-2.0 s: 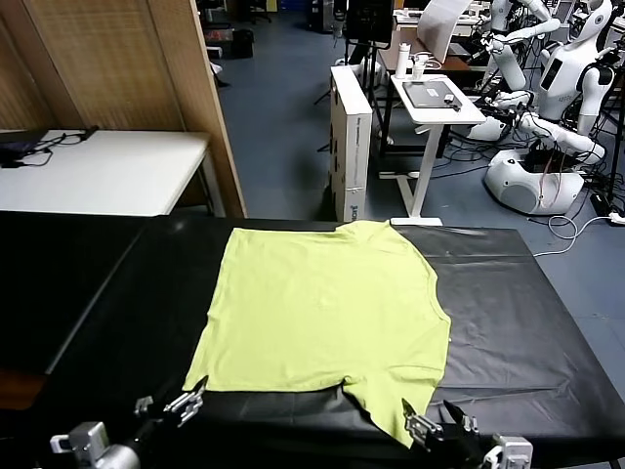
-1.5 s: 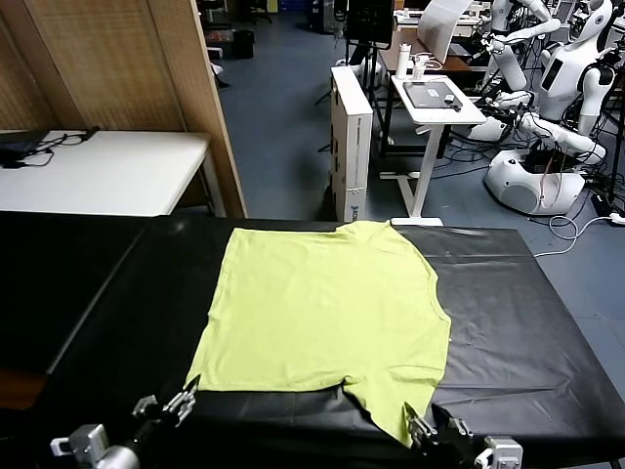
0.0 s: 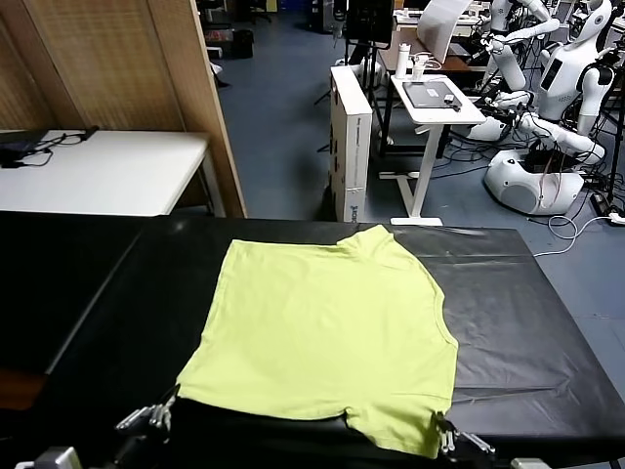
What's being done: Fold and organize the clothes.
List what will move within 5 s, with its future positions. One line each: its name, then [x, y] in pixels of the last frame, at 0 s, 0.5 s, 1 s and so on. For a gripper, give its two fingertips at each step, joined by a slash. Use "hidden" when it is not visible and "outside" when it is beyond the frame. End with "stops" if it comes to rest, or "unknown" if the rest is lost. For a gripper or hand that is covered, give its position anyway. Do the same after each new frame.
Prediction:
lime green T-shirt: [325, 337] [325, 312] [325, 302] [324, 299] [324, 297] [324, 296] [324, 296] [324, 297] [324, 298] [321, 308] [312, 331]
robot's left gripper: [177, 388]/[181, 387] [179, 343]/[183, 342] [193, 322]/[196, 322] [202, 317]/[205, 317] [202, 310]/[205, 310] [185, 311]/[208, 309] [186, 329]/[222, 326] [188, 340]/[224, 338] [190, 343]/[221, 341] [196, 346]/[200, 345] [171, 376]/[174, 376]
robot's right gripper: [440, 392]/[436, 392] [436, 344]/[433, 344] [428, 317]/[424, 317] [421, 306]/[418, 306] [417, 303]/[414, 303] [446, 306]/[409, 311] [456, 337]/[419, 346] [460, 348]/[423, 357] [444, 352]/[438, 353] [445, 371]/[441, 372] [441, 409]/[437, 410]

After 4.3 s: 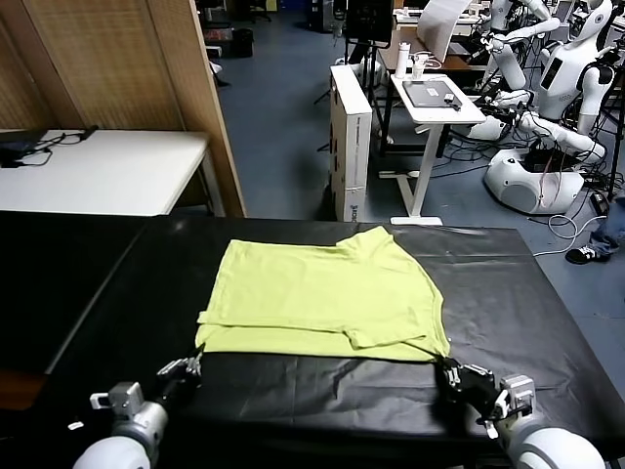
lime green T-shirt: [324, 298] [315, 322] [308, 340] stops
robot's left gripper: [202, 344]/[208, 343] [182, 362]/[186, 362] [167, 385]/[171, 385] [134, 387]/[177, 384] [148, 335]/[187, 331] [171, 283]/[206, 281] [187, 266]/[219, 265] [195, 263]/[225, 262] [200, 262]/[230, 262] [210, 263]/[226, 263] [219, 262]/[222, 262]
robot's right gripper: [445, 358]/[442, 358] [444, 402]/[440, 403] [447, 408]/[428, 414] [460, 387]/[419, 400] [457, 304]/[420, 312] [428, 273]/[396, 279] [404, 265]/[374, 269] [397, 265]/[368, 270] [399, 266]/[369, 270] [393, 267]/[377, 270] [386, 262]/[383, 262]

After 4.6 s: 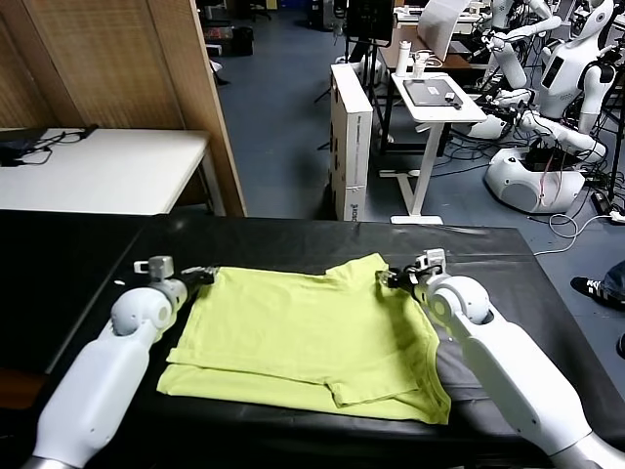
lime green T-shirt: [308, 342] [307, 341] [307, 340] [307, 349] [307, 357] [307, 361] stops
robot's left gripper: [214, 264]/[223, 264] [218, 261]/[221, 261] [206, 259]/[209, 259] [193, 278]/[196, 279] [193, 314]/[196, 314] [187, 336]/[191, 337] [180, 347]/[185, 347] [142, 330]/[180, 329] [165, 315]/[200, 312] [169, 318]/[204, 315] [185, 313]/[211, 311]
robot's right gripper: [390, 268]/[380, 269] [386, 260]/[383, 260] [393, 261]/[390, 262] [409, 294]/[406, 295] [407, 343]/[404, 345] [404, 360]/[401, 362] [412, 358]/[396, 368] [434, 312]/[399, 322] [435, 308]/[401, 312] [432, 315]/[398, 317] [425, 316]/[401, 317]

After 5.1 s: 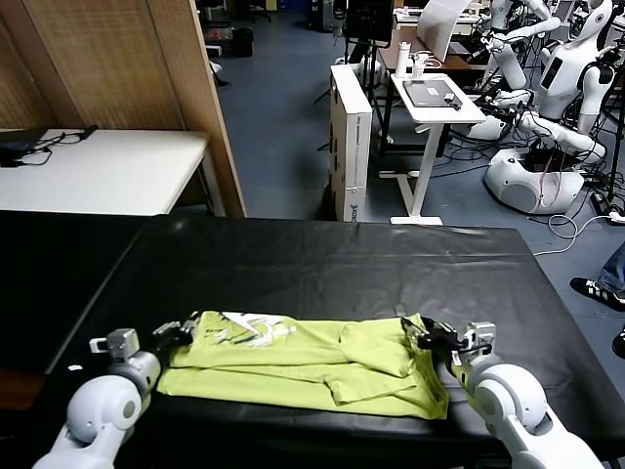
lime green T-shirt: [307, 362] [306, 362] [306, 362] [306, 362] [306, 362] [306, 362] [306, 362] [306, 362] [306, 362] [299, 362] [275, 360]
robot's left gripper: [189, 313]/[208, 312] [190, 313]/[193, 313] [183, 316]/[186, 315] [178, 311]/[187, 311] [160, 323]/[192, 319] [155, 352]/[185, 348] [164, 357]/[192, 352] [175, 360]/[202, 356] [179, 361]/[205, 356] [192, 359]/[196, 359] [148, 351]/[153, 351]
robot's right gripper: [420, 316]/[405, 316] [417, 315]/[414, 315] [418, 317]/[415, 317] [427, 307]/[408, 308] [456, 283]/[420, 288] [477, 297]/[440, 301] [476, 300]/[439, 304] [473, 300]/[436, 304] [472, 301]/[435, 305] stops

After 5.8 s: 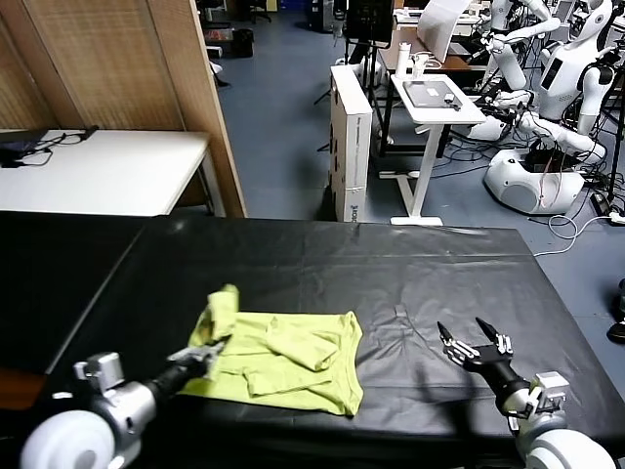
lime green T-shirt: [275, 359] [285, 359] [292, 361] stops
robot's left gripper: [220, 336]/[225, 336] [292, 344]/[297, 344] [311, 348]/[316, 348] [319, 353]/[324, 353] [317, 356]/[343, 352] [281, 333]/[313, 327] [243, 337]/[278, 333] [239, 340]/[274, 334] [241, 334]/[276, 330] [225, 323]/[261, 324] [216, 337]/[250, 333]
robot's right gripper: [481, 320]/[442, 322] [477, 327]/[438, 329] [473, 328]/[435, 331] [470, 329]/[432, 332] [447, 332]/[410, 339] [403, 327]/[367, 345] [351, 322]/[319, 347] [350, 312]/[319, 335] [397, 290]/[362, 308] [436, 281]/[398, 293] [443, 291]/[405, 303]

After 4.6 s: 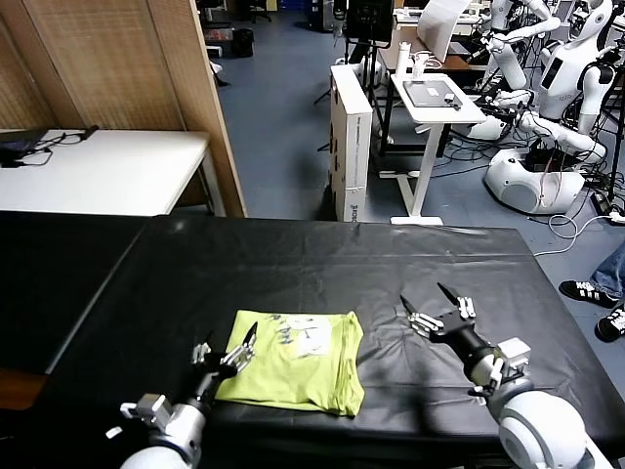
lime green T-shirt: [294, 362] [294, 362] [294, 362] [248, 354] [203, 346] [157, 338] [210, 343] [242, 346] [244, 347] [241, 347] [276, 341]
robot's left gripper: [223, 323]/[259, 323] [215, 339]/[249, 335] [220, 345]/[253, 339] [236, 341]/[242, 340] [218, 334]/[221, 334] [120, 294]/[125, 294] [226, 306]/[230, 306] [294, 329]/[314, 328] [235, 294]/[276, 297] [219, 303]/[260, 305] [212, 306]/[253, 307]
robot's right gripper: [442, 283]/[404, 294] [443, 292]/[405, 304] [441, 292]/[403, 305] [438, 293]/[400, 306] [437, 293]/[400, 305] [429, 297]/[392, 309] [422, 308]/[385, 321] [395, 320]/[361, 332] [342, 342]/[308, 351] [307, 346]/[287, 350] [327, 331]/[323, 332]

